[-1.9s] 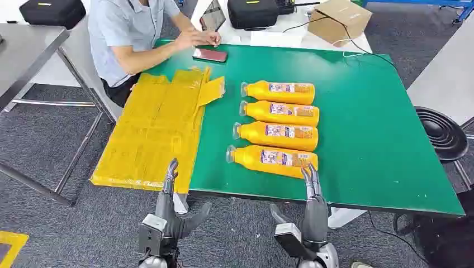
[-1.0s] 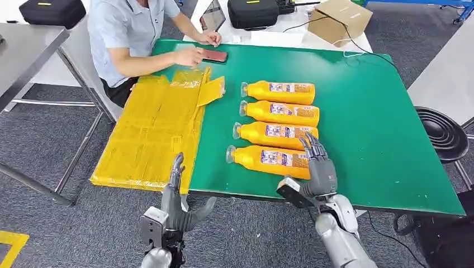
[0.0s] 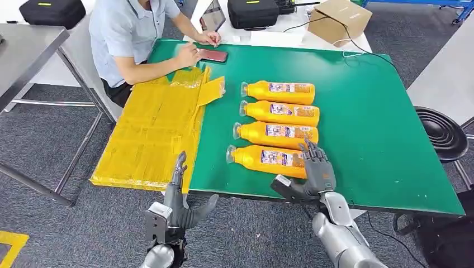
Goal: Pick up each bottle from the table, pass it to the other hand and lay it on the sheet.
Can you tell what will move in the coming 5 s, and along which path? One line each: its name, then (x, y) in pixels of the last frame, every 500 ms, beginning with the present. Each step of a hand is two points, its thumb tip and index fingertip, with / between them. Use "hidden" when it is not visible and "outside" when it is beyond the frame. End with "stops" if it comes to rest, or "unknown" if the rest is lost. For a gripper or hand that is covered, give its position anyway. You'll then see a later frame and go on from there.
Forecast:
orange detergent bottle: (273, 160) (273, 160) (273, 158) (273, 156) (276, 149) (235, 168) (204, 186) (197, 192) (192, 191) (188, 187) (186, 173)
left robot hand: (217, 195)/(184, 152) (218, 195)/(186, 153) (222, 191)/(190, 147) (226, 187)/(195, 142) (213, 183)/(183, 150) (219, 192)/(190, 159) (218, 199)/(196, 158) (208, 199)/(199, 160) (206, 196)/(185, 169) (204, 193)/(176, 173) (199, 186)/(186, 158)
right robot hand: (287, 180)/(301, 144) (290, 178)/(300, 144) (290, 175)/(299, 146) (290, 172)/(298, 149) (278, 181)/(295, 156) (251, 197)/(258, 168) (229, 214)/(229, 179) (224, 222)/(221, 183) (223, 227)/(224, 182) (226, 230)/(230, 181) (246, 221)/(249, 177)
human hand (seated person) on the left: (196, 48)/(201, 53) (197, 50)/(203, 55) (199, 52)/(205, 56) (201, 55)/(207, 56) (203, 53)/(210, 58) (202, 51)/(210, 54) (203, 51)/(211, 54) (204, 51)/(212, 55) (201, 50)/(209, 53) stops

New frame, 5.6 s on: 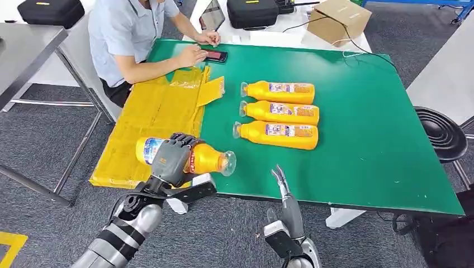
orange detergent bottle: (184, 156) (181, 162) (159, 154) (157, 152) (158, 153) (158, 153) (158, 153) (158, 153) (149, 145) (145, 118) (156, 91)
orange detergent bottle: (277, 135) (277, 135) (277, 135) (277, 135) (277, 135) (277, 135) (277, 135) (282, 151) (285, 158) stops
left robot hand: (194, 178)/(199, 141) (194, 176)/(199, 149) (180, 158)/(174, 137) (187, 162)/(181, 127) (189, 147)/(169, 110) (187, 124)/(150, 91) (157, 151)/(100, 116) (163, 160)/(107, 123) (176, 158)/(125, 119) (182, 156)/(134, 114) (185, 157)/(140, 114)
right robot hand: (270, 211)/(273, 171) (268, 208)/(268, 169) (264, 202)/(262, 165) (262, 201)/(261, 166) (266, 203)/(267, 167) (271, 205)/(275, 170) (282, 189)/(301, 152) (287, 181)/(305, 143) (289, 177)/(301, 142) (293, 175)/(304, 141) (295, 173)/(307, 141)
human hand (seated person) on the left: (201, 49)/(207, 53) (201, 49)/(209, 52) (200, 51)/(207, 57) (201, 51)/(208, 57) (207, 52)/(215, 57) (214, 53)/(224, 57) (244, 114)/(241, 124) (245, 132)/(239, 142) (196, 137)/(188, 146) (164, 116)/(156, 125) (174, 86)/(169, 96)
human hand (seated person) on the right: (211, 41)/(216, 46) (210, 41)/(216, 46) (209, 41)/(214, 46) (211, 41)/(216, 47) (211, 41)/(217, 46) (211, 41)/(216, 46) (211, 41)/(216, 46) (212, 41)/(217, 46) (206, 42)/(212, 45) (201, 45)/(208, 45) (204, 41)/(211, 43)
bystander's human hand: outside (441, 121)/(433, 133) (453, 115)/(444, 128) outside outside outside outside outside outside outside outside

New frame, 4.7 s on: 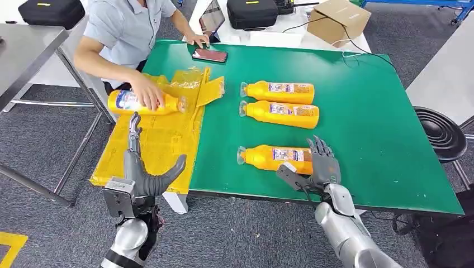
orange detergent bottle: (145, 103) (159, 87) stops
orange detergent bottle: (284, 159) (283, 157) (279, 158) (263, 161) (249, 158) (217, 171) (195, 176) (187, 172) (181, 165) (172, 145) (163, 139)
left robot hand: (183, 156)/(136, 113) (186, 157)/(142, 114) (187, 157)/(146, 114) (186, 162)/(154, 123) (200, 190)/(183, 145) (210, 198)/(196, 146) (208, 189)/(196, 144) (202, 180)/(191, 149) (200, 171)/(178, 149) (189, 157)/(159, 131) (177, 150)/(165, 124)
right robot hand: (295, 174)/(308, 140) (295, 173)/(306, 142) (294, 174)/(303, 148) (284, 180)/(289, 152) (266, 182)/(277, 147) (242, 192)/(247, 154) (220, 201)/(223, 159) (202, 208)/(208, 159) (192, 214)/(199, 158) (207, 208)/(214, 151) (214, 202)/(214, 146)
human hand (seated person) on the left: (164, 101)/(156, 110) (178, 79)/(175, 88) (187, 67)/(189, 74) (211, 59)/(215, 62) (210, 58)/(215, 61) (210, 58)/(214, 61) (212, 54)/(218, 59) (216, 48)/(224, 54) (219, 46)/(227, 54) (239, 77)/(239, 87) (264, 106)/(255, 114)
human hand (seated person) on the right: (201, 45)/(208, 45) (206, 42)/(214, 44) (209, 48)/(217, 49) (209, 41)/(216, 46) (210, 41)/(217, 47) (205, 43)/(215, 48) (205, 44)/(215, 47) (210, 42)/(217, 45) (213, 41)/(220, 43) (212, 42)/(218, 46) (211, 43)/(216, 47)

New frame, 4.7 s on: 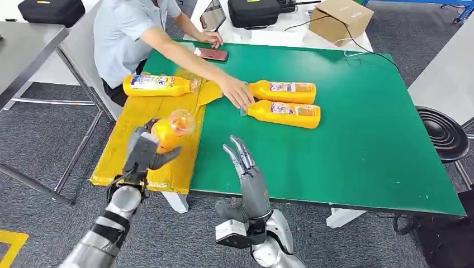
orange detergent bottle: (166, 133) (161, 143) (161, 152) (164, 152) (160, 152) (157, 146) (143, 113) (145, 104) stops
orange detergent bottle: (281, 113) (286, 118) (287, 129) (287, 163) (286, 165) (286, 165) (286, 165) (285, 160) (282, 153) (277, 150) (273, 148)
left robot hand: (180, 149)/(154, 120) (176, 153)/(169, 127) (180, 161)/(174, 134) (196, 166)/(191, 126) (201, 166)/(189, 122) (191, 170)/(170, 130) (181, 177)/(151, 136) (187, 171)/(158, 127) (195, 166)/(167, 123) (196, 164)/(168, 123) (196, 162)/(168, 125)
right robot hand: (218, 203)/(224, 146) (212, 201)/(208, 147) (208, 198)/(199, 153) (208, 200)/(202, 159) (208, 206)/(200, 163) (219, 224)/(223, 173) (286, 187)/(295, 147) (300, 175)/(308, 139) (298, 168)/(302, 140) (296, 166)/(298, 141) (294, 164)/(295, 141)
human hand (seated person) on the left: (253, 98)/(248, 109) (268, 108)/(258, 117) (267, 117)/(256, 129) (254, 145)/(248, 159) (222, 135)/(215, 145) (185, 132)/(172, 146) (170, 105)/(161, 124) (170, 92)/(167, 110) (198, 57)/(198, 65) (206, 51)/(207, 57) (208, 53)/(209, 59)

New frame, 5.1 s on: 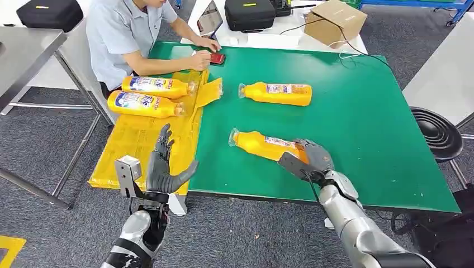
orange detergent bottle: (273, 148) (256, 132) (230, 143) (197, 166) (184, 162) (176, 146) (169, 140) (162, 141) (160, 145) stops
orange detergent bottle: (279, 92) (279, 92) (279, 92) (280, 110) (280, 150) (280, 159) stops
left robot hand: (196, 161)/(167, 125) (208, 174)/(189, 142) (230, 198)/(213, 155) (222, 188)/(207, 142) (214, 177)/(196, 145) (194, 160)/(178, 135) (174, 156)/(162, 124) (165, 157)/(155, 124) (165, 161)/(159, 125) (182, 158)/(177, 117) (176, 137)/(150, 87)
right robot hand: (293, 164)/(294, 141) (267, 158)/(280, 131) (247, 172)/(260, 137) (229, 193)/(227, 155) (208, 206)/(212, 154) (203, 212)/(206, 157) (209, 211)/(205, 164) (209, 208)/(200, 164) (206, 210)/(197, 167) (205, 213)/(198, 171) (213, 219)/(212, 173)
human hand (seated person) on the left: (208, 54)/(210, 59) (206, 44)/(208, 51) (252, 78)/(245, 86) (256, 107)/(246, 116) (250, 145)/(241, 153) (242, 92)/(240, 101) (215, 45)/(218, 50) (210, 52)/(215, 57) stops

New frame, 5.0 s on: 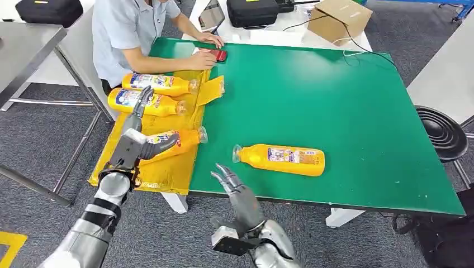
orange detergent bottle: (161, 145) (161, 145) (161, 145) (156, 141) (142, 125) (142, 121) (144, 119) stops
orange detergent bottle: (280, 159) (280, 159) (279, 154) (279, 152) (280, 149) (282, 139) (282, 140) (284, 141) (287, 141) (288, 131) (287, 121)
black and white handheld device: hidden hidden hidden hidden (466, 129) (453, 135) (438, 127) (430, 128) (426, 134) (444, 122) hidden
left robot hand: (176, 137)/(150, 87) (169, 160)/(127, 118) (174, 158)/(130, 114) (180, 158)/(137, 111) (183, 156)/(140, 108) (188, 150)/(148, 101) (190, 147)/(149, 99) (192, 146)/(153, 97) (196, 145)/(158, 95) (196, 147)/(160, 99) (196, 153)/(162, 106)
right robot hand: (213, 219)/(212, 173) (278, 176)/(291, 133) (290, 170)/(297, 135) (294, 168)/(299, 136) (292, 169)/(299, 136) (294, 169)/(300, 134) (295, 168)/(302, 135) (300, 167)/(309, 137) (307, 166)/(321, 140) (302, 166)/(316, 140) (292, 163)/(311, 138)
human hand (seated person) on the left: (210, 54)/(216, 59) (210, 53)/(216, 58) (174, 115)/(170, 122) (155, 135)/(147, 148) (139, 112)/(132, 129) (141, 103)/(137, 117) (144, 88)/(139, 101) (168, 71)/(167, 82) (205, 53)/(214, 60) (207, 52)/(217, 57) (207, 51)/(217, 56)
bystander's human hand: outside outside outside outside (467, 140)/(451, 121) (447, 147)/(431, 131) (428, 136)/(422, 120) (419, 135)/(415, 120) (416, 140)/(410, 127) (436, 121)/(423, 121) outside

